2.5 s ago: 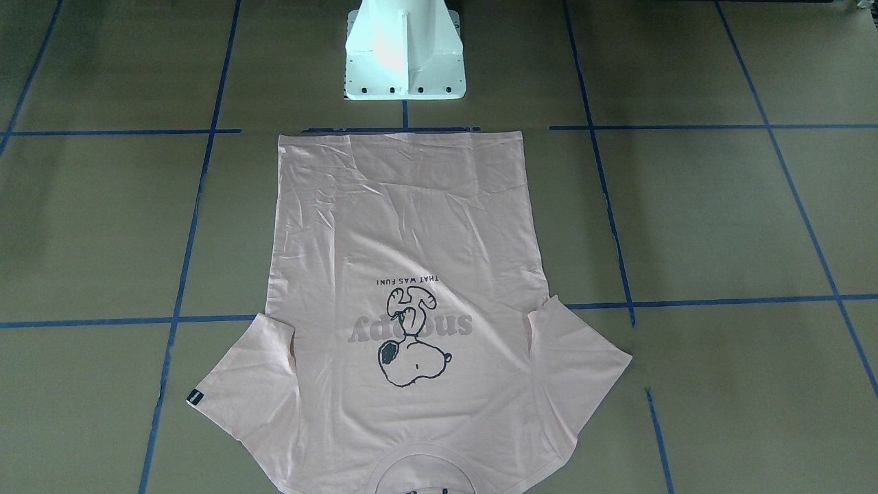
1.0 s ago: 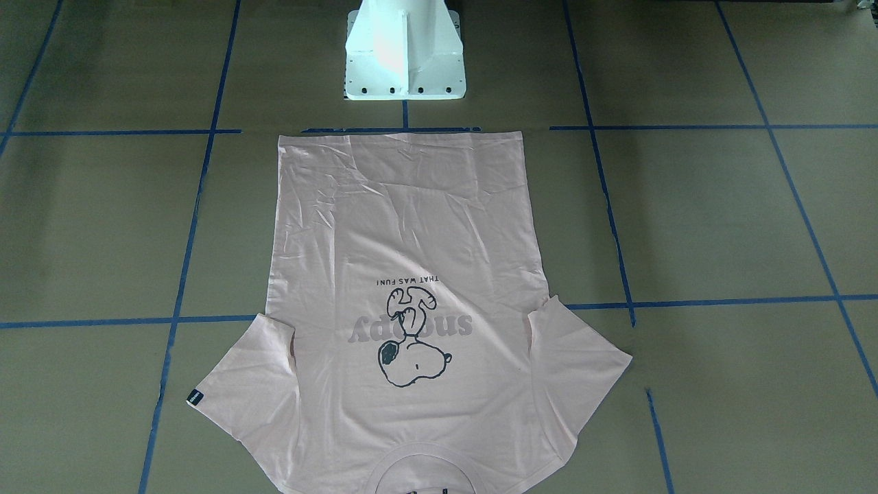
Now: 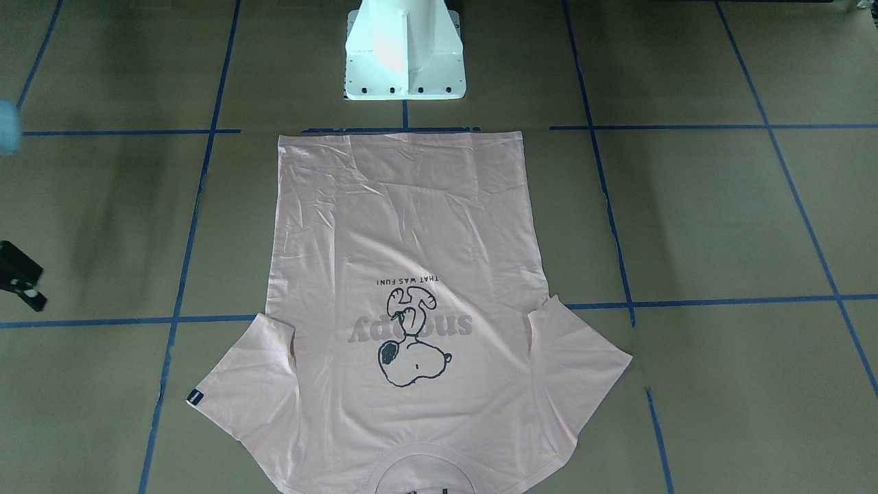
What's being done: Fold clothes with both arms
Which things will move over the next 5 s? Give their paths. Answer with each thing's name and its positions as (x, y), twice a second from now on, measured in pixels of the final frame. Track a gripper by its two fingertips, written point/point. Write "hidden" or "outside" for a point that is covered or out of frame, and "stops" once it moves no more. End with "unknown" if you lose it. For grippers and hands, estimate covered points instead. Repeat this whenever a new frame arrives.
robot's right gripper: (42, 308)/outside (175, 364)/(123, 369) (204, 382)/(162, 386) (212, 392)/(170, 395) (211, 393)/(172, 396) (216, 396)/(180, 398) (214, 398)/(179, 399) (216, 398)/(183, 399) (216, 397)/(186, 398) (213, 397)/(186, 397) (205, 398)/(204, 398)

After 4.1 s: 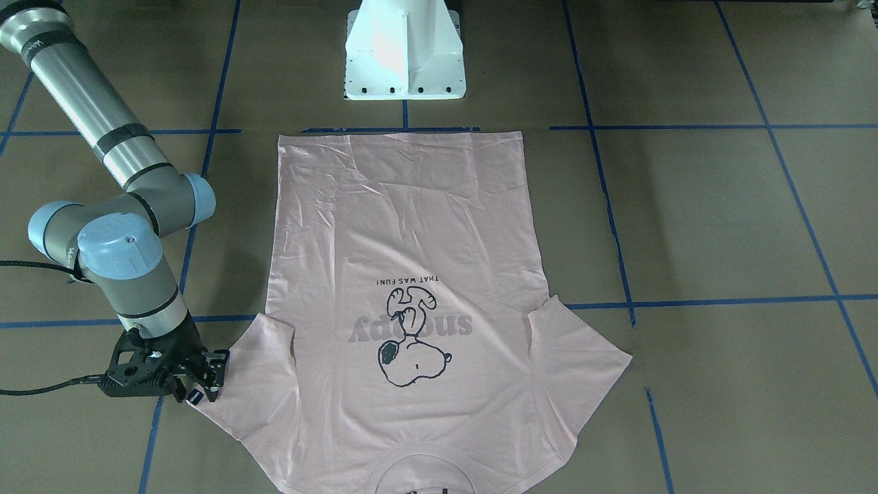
robot's left gripper: outside outside outside outside outside outside outside/(848, 230) (772, 304)/(734, 295) (671, 353)/(643, 353) (646, 357)/(619, 357) (635, 356)/(611, 356)
robot's right gripper: (216, 397)/(186, 397) (212, 397)/(187, 397) (209, 396)/(207, 396) (265, 385)/(264, 385) (329, 379)/(328, 378) (361, 378)/(325, 375) (278, 392)/(210, 400) (126, 377)/(55, 398) (107, 372)/(37, 393) stops

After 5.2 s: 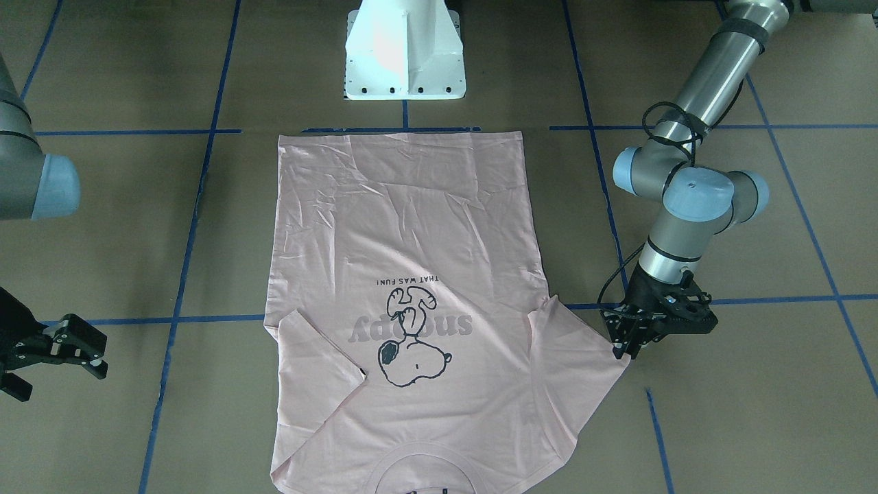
robot's left gripper: (630, 357)/(614, 357) (620, 358)/(620, 358) (583, 347)/(583, 347) (510, 348)/(509, 348) (509, 344)/(483, 347) (515, 259)/(462, 253) (508, 181)/(462, 171) (528, 148)/(487, 142) (529, 141)/(502, 139) (526, 141)/(504, 140) (522, 138)/(502, 137)
robot's right gripper: (104, 373)/(35, 394) (104, 373)/(34, 394) (104, 373)/(35, 394) (104, 373)/(35, 394) (121, 369)/(53, 387) (229, 302)/(170, 310) (300, 172)/(251, 173) (305, 133)/(265, 133) stops

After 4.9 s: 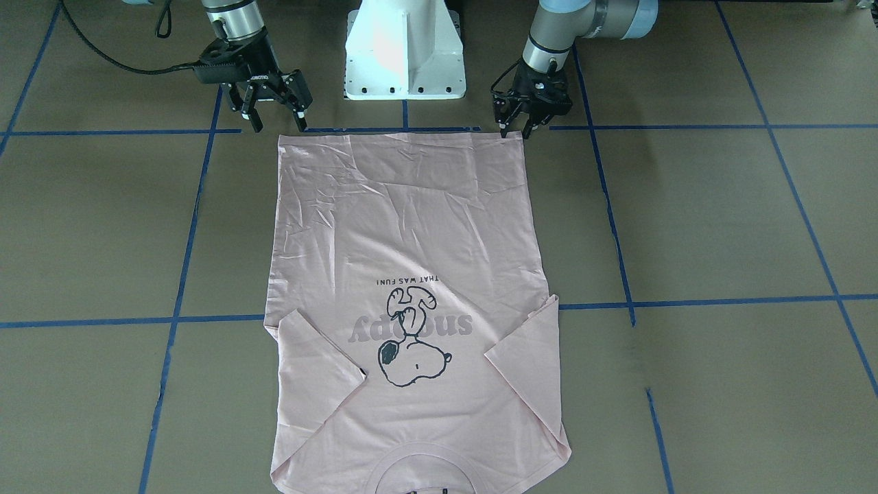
pink Snoopy T-shirt: (413, 324) (413, 324) (413, 324) (413, 324) (413, 324) (413, 324) (413, 324) (413, 322) (410, 310) stops
robot's left gripper: (522, 138)/(502, 137) (512, 138)/(511, 138) (511, 137)/(510, 137) (509, 137)/(509, 137) (509, 138)/(508, 138) (509, 138)/(508, 138) (509, 139)/(508, 139) (509, 138)/(508, 138) (506, 97)/(506, 97) (507, 40)/(506, 40) (514, 116)/(513, 116)
robot's right gripper: (303, 130)/(263, 131) (304, 130)/(263, 131) (301, 136)/(262, 136) (295, 147)/(261, 145) (294, 152)/(265, 150) (296, 147)/(271, 146) (297, 144)/(277, 143) (289, 142)/(289, 142) (285, 102)/(284, 102) (273, 43)/(272, 43) (295, 108)/(293, 108)

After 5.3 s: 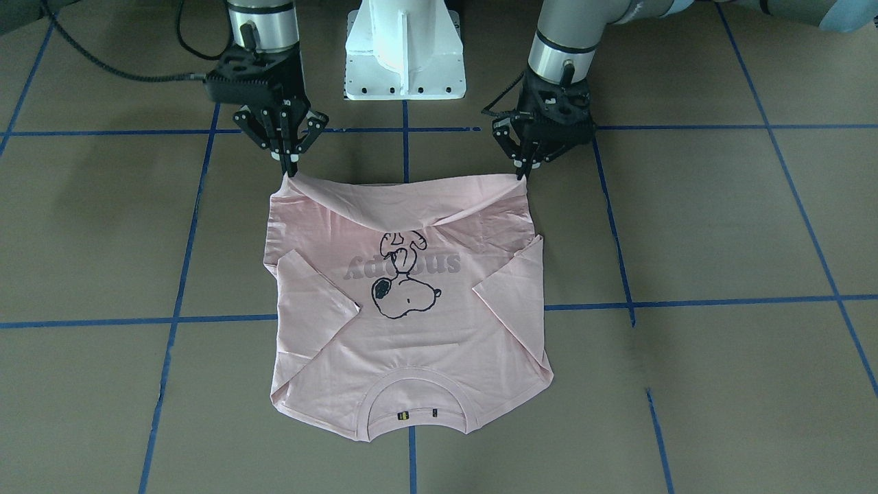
pink Snoopy T-shirt: (407, 302) (410, 313) (412, 323) (410, 332) (410, 332) (410, 332) (410, 332) (410, 332) (421, 336) (455, 346) (488, 357)
robot's left gripper: (522, 179)/(521, 179) (552, 251)/(551, 251) (563, 331)/(562, 331) (585, 375)/(579, 374) (624, 357)/(569, 347) (602, 275)/(555, 265) (548, 240)/(523, 237) (543, 239)/(521, 237) (535, 238)/(535, 238) (587, 272)/(586, 272) (656, 384)/(656, 384)
robot's right gripper: (291, 174)/(290, 174) (268, 253)/(267, 253) (276, 349)/(275, 349) (254, 405)/(249, 404) (277, 400)/(228, 396) (288, 372)/(227, 373) stops

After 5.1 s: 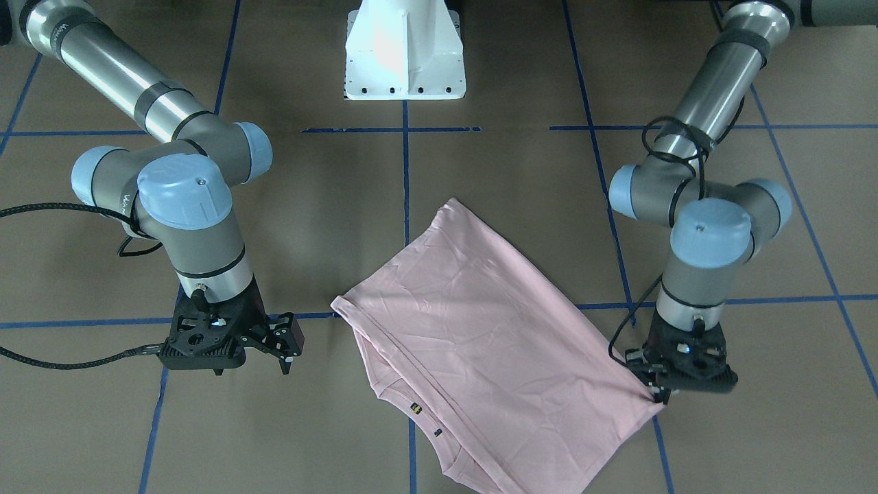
pink Snoopy T-shirt: (492, 358) (503, 365) (514, 372) (516, 373) (516, 373) (516, 373) (514, 372) (502, 363) (476, 345) (456, 322) (438, 296)
robot's left gripper: (660, 400)/(659, 400) (692, 449)/(681, 448) (726, 426)/(671, 413) (726, 418)/(665, 404) (711, 413)/(651, 400) (709, 412)/(649, 398) (709, 411)/(649, 398) (708, 409)/(649, 395) (695, 405)/(636, 390) (652, 387)/(596, 372) (584, 326)/(535, 314)
robot's right gripper: (285, 369)/(225, 370) (293, 367)/(233, 367) (360, 346)/(308, 343) (409, 311)/(365, 308) (405, 301)/(367, 298) (400, 298)/(367, 295) (393, 298)/(373, 295) (389, 294)/(387, 294) (370, 264)/(368, 264) (356, 188)/(354, 188) (355, 151)/(353, 151)

